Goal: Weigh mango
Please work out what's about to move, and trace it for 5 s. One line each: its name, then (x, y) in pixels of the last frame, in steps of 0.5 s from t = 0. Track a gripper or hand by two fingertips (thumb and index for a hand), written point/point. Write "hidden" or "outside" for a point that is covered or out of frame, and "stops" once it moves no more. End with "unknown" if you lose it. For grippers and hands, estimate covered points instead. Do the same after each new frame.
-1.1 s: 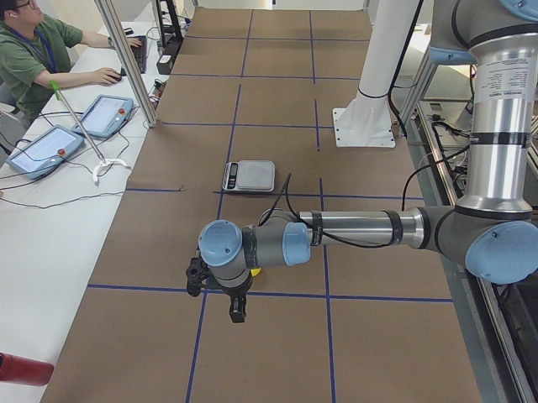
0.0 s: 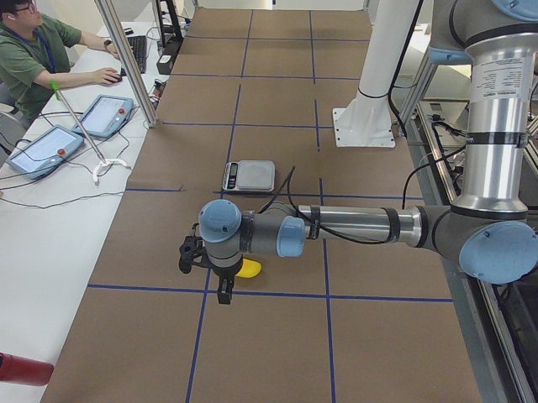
yellow mango: (243, 268) (243, 268) (243, 268) (243, 268) (243, 266) (242, 260) (241, 242) (239, 204) (243, 176) (247, 172) (251, 169)
black robot gripper: (224, 303)/(226, 291) (230, 287)/(233, 273) (231, 283)/(234, 269) (231, 282)/(234, 268) (232, 279)/(235, 265) (233, 272)/(236, 258) (235, 253)/(237, 240) (236, 213)/(236, 200) (242, 184)/(242, 172) (245, 180)/(244, 168) (245, 177)/(245, 166)
human hand on the left: (113, 73)/(121, 77) (113, 72)/(120, 77) (87, 52)/(89, 52) (57, 30)/(53, 24) (38, 16)/(31, 7) (40, 19)/(36, 10) (41, 21)/(39, 13) stops
human hand on the right: (113, 55)/(119, 59) (111, 58)/(117, 61) (103, 61)/(108, 64) (94, 64)/(99, 68) (88, 66)/(93, 70) stops

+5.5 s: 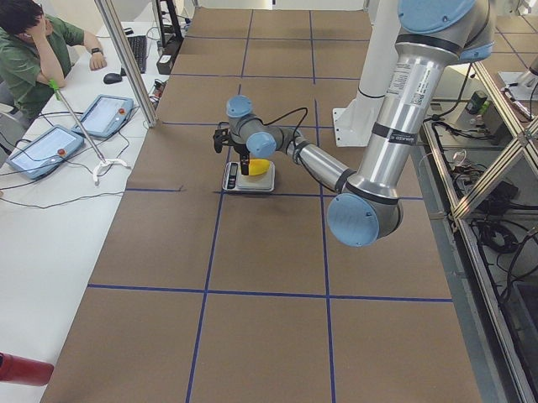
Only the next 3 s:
black robot gripper: (245, 175)/(245, 164) (229, 216)/(233, 207) (214, 258)/(220, 251) (213, 288)/(220, 282) (224, 302)/(229, 295) (226, 306)/(230, 298) (228, 310)/(231, 301)

